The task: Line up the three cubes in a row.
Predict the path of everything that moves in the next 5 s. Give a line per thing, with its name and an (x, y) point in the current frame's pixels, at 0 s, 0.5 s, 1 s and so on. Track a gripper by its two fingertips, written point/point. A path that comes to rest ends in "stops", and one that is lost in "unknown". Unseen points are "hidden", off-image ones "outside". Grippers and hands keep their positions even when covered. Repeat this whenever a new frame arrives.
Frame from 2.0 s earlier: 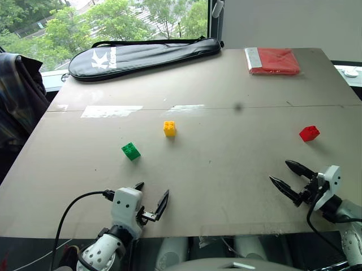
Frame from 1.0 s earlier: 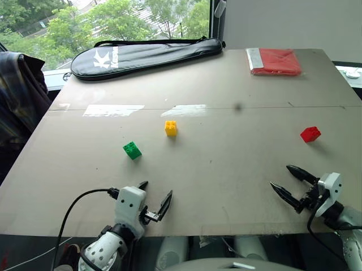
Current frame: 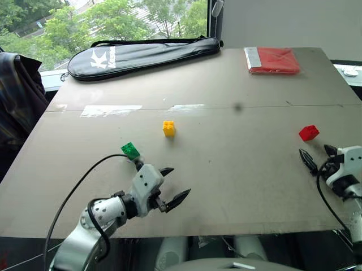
red toy brick: (309, 133) (308, 133) (292, 138) (260, 152) (259, 151) (261, 151) (262, 152) stops
green toy brick: (131, 151) (128, 152) (126, 154) (125, 154) (125, 154) (124, 154) (124, 154) (126, 153) (128, 151) (129, 150) (143, 150)
left gripper: (174, 169)/(191, 189) (187, 160)/(203, 185) (187, 156)/(202, 182) (191, 157)/(204, 185) (189, 158)/(202, 185) (187, 158)/(200, 185) (185, 159)/(197, 184) (157, 155)/(176, 168) (128, 154)/(152, 155) (118, 151)/(141, 149) (138, 151)/(151, 152)
right gripper: (299, 149)/(324, 145) (299, 132)/(320, 129) (285, 137)/(298, 133) (253, 151)/(266, 147) (252, 152)/(269, 148) (252, 153)/(274, 149) (253, 155)/(280, 150) (249, 170)/(269, 154) (246, 187)/(257, 160) (243, 192)/(252, 161) (243, 191)/(252, 160)

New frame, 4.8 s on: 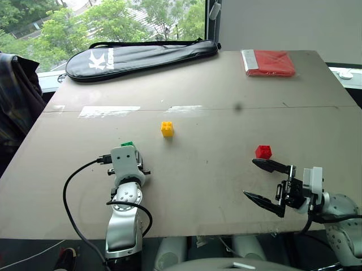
red toy brick: (263, 152) (265, 153) (265, 154) (266, 154) (266, 154) (266, 154) (266, 154) (268, 154) (270, 155) (269, 154) (267, 153)
green toy brick: (128, 150) (166, 150) (209, 156) (234, 154) (238, 151) (239, 152) (242, 154) (245, 155) (247, 155) (246, 153) (244, 153)
yellow toy brick: (167, 129) (169, 129) (169, 129) (169, 128) (170, 128) (169, 128) (169, 128) (172, 127) (175, 127) (175, 127) (172, 127)
left gripper: (123, 150)/(137, 150) (160, 151)/(172, 154) (205, 153)/(212, 162) (232, 150)/(235, 161) (236, 147)/(238, 158) (236, 148)/(237, 160) (236, 145)/(236, 163) (239, 142)/(242, 164) (244, 142)/(250, 164) (245, 141)/(251, 162) (241, 140)/(247, 162)
right gripper: (243, 191)/(252, 160) (243, 190)/(253, 160) (249, 193)/(260, 164) (255, 194)/(270, 168) (258, 192)/(274, 167) (259, 192)/(276, 168) (263, 191)/(281, 171) (264, 187)/(284, 168) (264, 185)/(284, 167) stops

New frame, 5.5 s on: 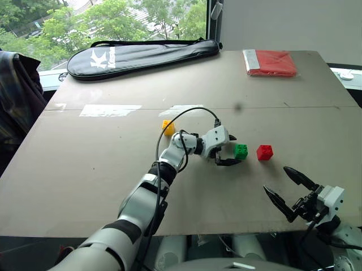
yellow toy brick: (169, 128) (168, 128) (169, 129) (173, 130) (181, 133) (189, 136) (210, 147) (214, 149) (215, 151) (212, 152) (209, 153)
left gripper: (236, 139)/(242, 161) (200, 135)/(212, 152) (160, 132)/(181, 142) (157, 132)/(175, 140) (172, 132)/(185, 141) (187, 133)/(196, 142) (208, 141)/(214, 153) (213, 144)/(219, 155) (213, 145)/(217, 160) (208, 145)/(210, 166) (193, 138)/(194, 163)
right gripper: (263, 185)/(283, 167) (261, 185)/(280, 166) (258, 185)/(277, 165) (256, 186)/(273, 165) (255, 189)/(271, 166) (254, 191)/(269, 167) (254, 193)/(270, 168) (254, 194)/(271, 169) stops

